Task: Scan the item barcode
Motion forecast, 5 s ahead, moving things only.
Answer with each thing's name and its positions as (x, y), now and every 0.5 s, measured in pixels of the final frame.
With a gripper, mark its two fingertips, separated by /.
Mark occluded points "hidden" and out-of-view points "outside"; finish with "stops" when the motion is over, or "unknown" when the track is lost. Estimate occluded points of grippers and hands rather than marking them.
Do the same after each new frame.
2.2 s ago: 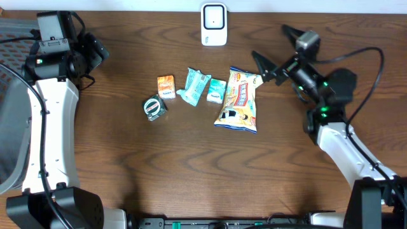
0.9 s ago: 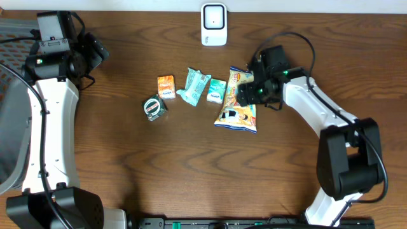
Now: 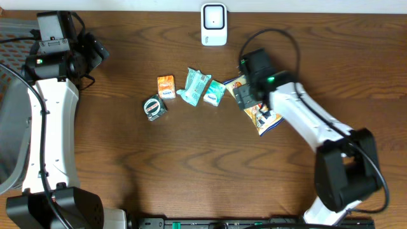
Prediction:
yellow snack bag: (254, 102) (262, 101) (264, 97) (233, 79) (212, 99) (235, 109) (237, 112) (234, 115) (231, 116) (229, 117) (220, 117)
robot's right gripper: (239, 98)/(264, 88) (242, 106)/(262, 92) (253, 100)/(253, 100) (225, 76)/(225, 76) (212, 98)/(212, 98) (243, 100)/(255, 105) (242, 104)/(264, 109) (233, 120)/(252, 125) (236, 99)/(255, 107) (228, 116)/(250, 126) (232, 128)/(232, 128)

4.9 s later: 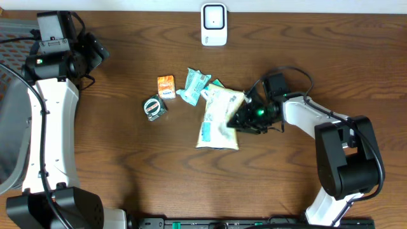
yellow snack bag: (220, 117) (219, 118) (219, 118) (219, 118) (211, 89) (202, 60) (193, 65) (228, 55) (270, 76) (267, 90) (264, 92)
robot's right gripper: (229, 126)/(234, 129) (234, 114)/(241, 118) (214, 113)/(236, 124) (222, 127)/(222, 127) (235, 90)/(235, 90) (209, 71)/(209, 71) (203, 74)/(203, 74) (246, 63)/(246, 63) (282, 80)/(282, 79) (247, 80)/(265, 73) (270, 82)/(290, 82)

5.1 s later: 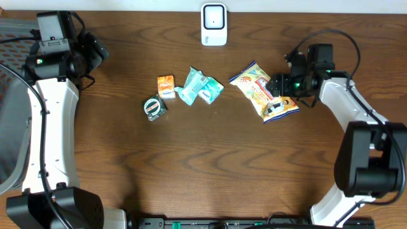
yellow snack bag: (264, 92) (258, 77) (247, 35) (216, 59) (216, 61) (216, 65) (219, 69) (215, 54) (214, 28) (221, 23) (283, 17)
small teal tissue pack: (211, 90) (211, 90) (211, 90) (212, 91) (212, 91) (211, 92) (207, 98) (206, 100) stops
robot's right gripper: (266, 86)/(285, 87) (263, 87)/(263, 87) (255, 23)/(255, 23) (222, 9)/(222, 9) (220, 25)/(235, 22) (222, 67)/(234, 62) (220, 63)/(234, 55) (219, 70)/(219, 70) (223, 23)/(223, 23) (230, 26)/(230, 26) (282, 18)/(282, 18)

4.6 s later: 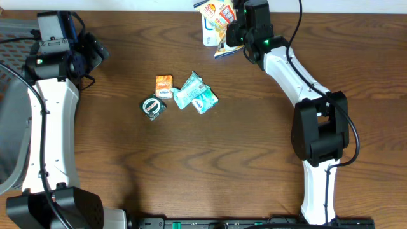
yellow snack bag: (223, 24) (300, 21) (371, 77) (382, 87) stops
small teal tissue pack: (205, 101) (205, 101) (205, 101) (205, 101) (205, 101) (206, 102) (207, 102) (207, 105) (206, 110) stops
robot's right gripper: (231, 26)/(231, 26) (310, 21)/(310, 21) (363, 41)/(382, 53) (261, 49)/(278, 53) (200, 89)/(210, 83) (209, 107)/(214, 104) (211, 78)/(215, 76) (209, 90)/(209, 90) (218, 109)/(222, 107) (207, 108)/(221, 101) (206, 113)/(211, 110)

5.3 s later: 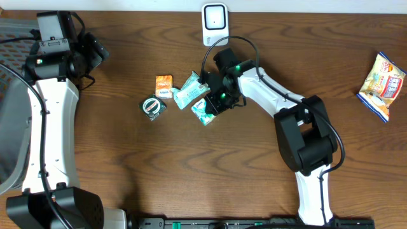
small teal tissue pack: (204, 112) (226, 71) (231, 52) (230, 52) hidden hidden hidden hidden hidden (359, 75) (359, 75)
robot's right gripper: (207, 111)/(207, 111) (229, 72)/(229, 72) (235, 54)/(235, 54) (234, 53)/(234, 53) (233, 71)/(233, 71) (232, 7)/(232, 7) (221, 10)/(221, 10) (231, 14)/(231, 14) (331, 40)/(340, 38) (300, 45)/(320, 45) (220, 55)/(235, 52)

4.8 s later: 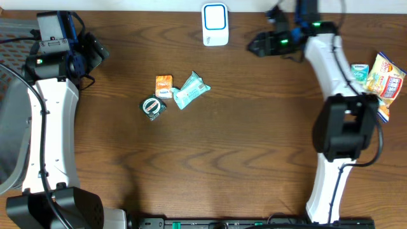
long light teal wipes packet: (190, 90) (190, 90) (190, 90) (190, 90) (190, 90) (190, 91) (189, 96) (189, 101) (188, 102) (192, 94) (219, 48)
robot's right gripper: (246, 47)/(261, 46) (194, 63)/(203, 58) (191, 86)/(192, 85) (199, 74)/(203, 71) (185, 42)/(188, 40) (183, 62)/(184, 61) (195, 92)/(195, 92) (197, 73)/(206, 65) (188, 102)/(201, 92) (189, 102)/(189, 102) (223, 57)/(223, 57)

